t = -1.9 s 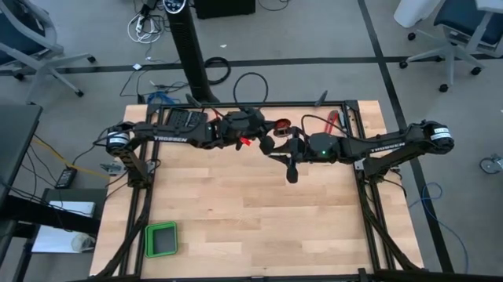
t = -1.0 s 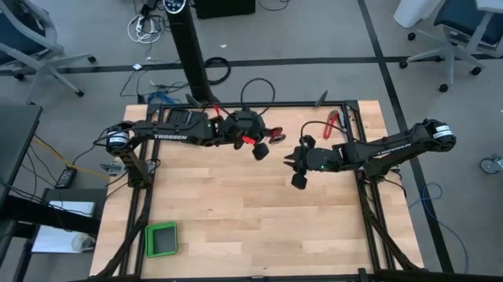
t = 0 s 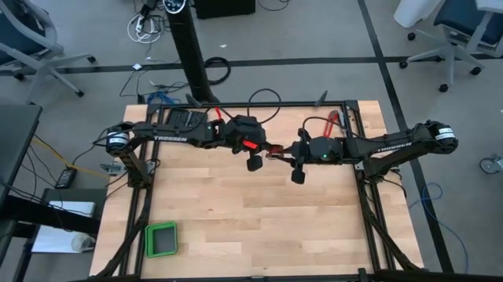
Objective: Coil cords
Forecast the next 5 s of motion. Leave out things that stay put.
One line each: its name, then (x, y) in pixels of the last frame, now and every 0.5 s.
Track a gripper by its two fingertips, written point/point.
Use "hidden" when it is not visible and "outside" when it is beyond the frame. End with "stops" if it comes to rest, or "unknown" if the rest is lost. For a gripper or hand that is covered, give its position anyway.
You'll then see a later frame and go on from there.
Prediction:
spool of red wire: (275, 152) (275, 151) (278, 148) (280, 148) (280, 147) (279, 146) (280, 144) (282, 142) (284, 142) (283, 142) (278, 145)
robot's left gripper: (271, 147)/(271, 147) (274, 145)/(274, 146) (267, 137)/(268, 148) (267, 151)/(266, 163) (275, 148)/(274, 160) (274, 147)/(274, 147) (272, 147)/(272, 147) (276, 146)/(276, 146) (278, 145)/(278, 145) (279, 146)/(279, 146) (275, 148)/(275, 148)
robot's right gripper: (278, 158)/(278, 153) (278, 155)/(278, 154) (281, 151)/(281, 151) (284, 151)/(284, 151) (286, 152)/(286, 152) (284, 153)/(285, 151) (285, 155)/(285, 152) (277, 157)/(278, 153) (276, 156)/(277, 152) (272, 151)/(273, 148) (277, 150)/(277, 150)

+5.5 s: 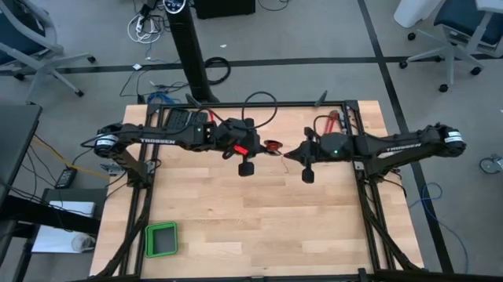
spool of red wire: (273, 148) (274, 156) (276, 163) (278, 166) (282, 169) (286, 167) (287, 168) (289, 167) (290, 164) (292, 161) (293, 161)
robot's left gripper: (267, 150)/(267, 150) (265, 167)/(265, 167) (267, 168)/(267, 168) (268, 170)/(268, 170) (274, 172)/(274, 172) (276, 170)/(276, 170) (279, 170)/(279, 170) (282, 167)/(282, 167) (284, 162)/(284, 162) stops
robot's right gripper: (285, 156)/(285, 156) (283, 154)/(283, 154) (272, 151)/(272, 148) (270, 149)/(270, 145) (269, 153)/(268, 149) (274, 158)/(273, 154) (274, 160)/(273, 156) (274, 160)/(273, 156) (276, 160)/(275, 157) (274, 160)/(274, 157) (285, 166)/(284, 163)

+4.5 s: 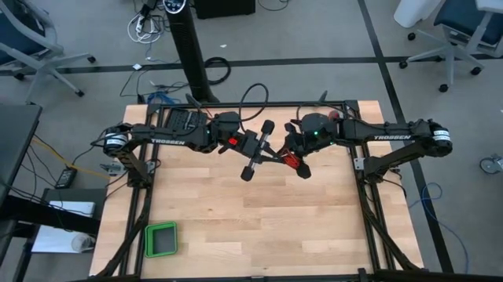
spool of red wire: (292, 161) (293, 161) (292, 161) (290, 165) (289, 166) (289, 168) (288, 168) stops
robot's left gripper: (285, 162)/(285, 162) (285, 161)/(285, 161) (284, 163)/(284, 163) (281, 167)/(281, 167) (280, 168)/(280, 168) (280, 169)/(280, 169) stops
robot's right gripper: (274, 160)/(274, 157) (285, 166)/(284, 163) (300, 138)/(301, 135) (288, 145)/(288, 143) (281, 146)/(281, 144) (288, 150)/(288, 149) (278, 153)/(278, 153) (294, 152)/(294, 151) (285, 158)/(285, 157) (283, 155)/(283, 154) (285, 147)/(285, 145)

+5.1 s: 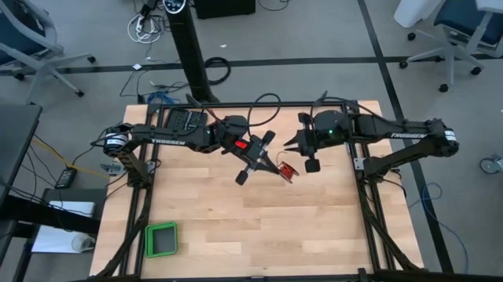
spool of red wire: (287, 172) (287, 170) (288, 169) (288, 168) (288, 166) (288, 164) (288, 158) (287, 158) (287, 161) (287, 168) (287, 170)
robot's left gripper: (279, 173)/(279, 173) (278, 175)/(278, 175) (279, 172)/(279, 172) (280, 171)/(280, 171) (280, 171)/(280, 171) (280, 167)/(280, 167) (279, 158)/(279, 158) (278, 159)/(278, 159) (277, 161)/(277, 161) (277, 171)/(277, 171) (276, 174)/(276, 174)
robot's right gripper: (285, 150)/(285, 146) (285, 159)/(284, 152) (286, 157)/(286, 150) (284, 156)/(284, 149) (283, 153)/(283, 152) (291, 157)/(291, 156) (302, 165)/(302, 165) (307, 163)/(307, 163) (306, 163)/(306, 163) (288, 157)/(288, 157) (279, 156)/(279, 156)

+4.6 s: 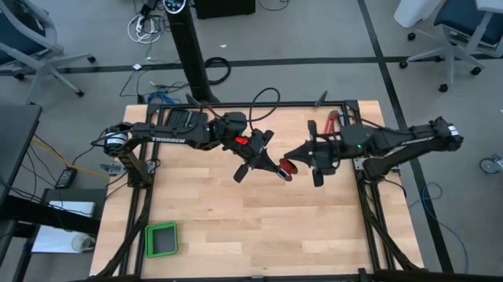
robot's right gripper: (285, 155)/(285, 155) (279, 156)/(279, 156) (278, 155)/(278, 154) (286, 156)/(285, 152) (291, 160)/(289, 156) (285, 159)/(284, 154) (284, 158)/(284, 153) (280, 150)/(280, 146) (281, 150)/(281, 150) (292, 171)/(292, 171) (297, 173)/(297, 172)

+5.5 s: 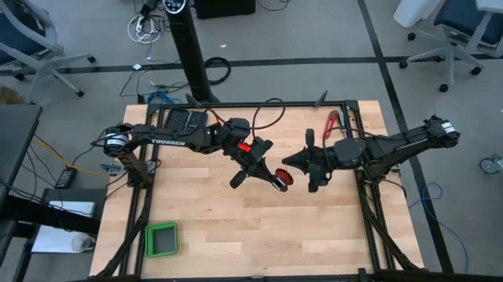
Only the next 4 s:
spool of red wire: (282, 179) (285, 179) (288, 174) (289, 172) (285, 174) (278, 180) stops
robot's left gripper: (272, 182)/(272, 182) (275, 181)/(275, 181) (280, 174)/(280, 174) (281, 174)/(280, 174) (279, 173)/(279, 173) (270, 184)/(270, 184) (273, 180)/(273, 180) (273, 179)/(273, 179) (270, 172)/(268, 181)
robot's right gripper: (283, 160)/(283, 160) (276, 162)/(276, 162) (277, 164)/(277, 162) (286, 162)/(285, 161) (290, 161)/(290, 160) (289, 173)/(289, 172) (282, 175)/(282, 170) (280, 173)/(280, 173) (282, 174)/(282, 174)

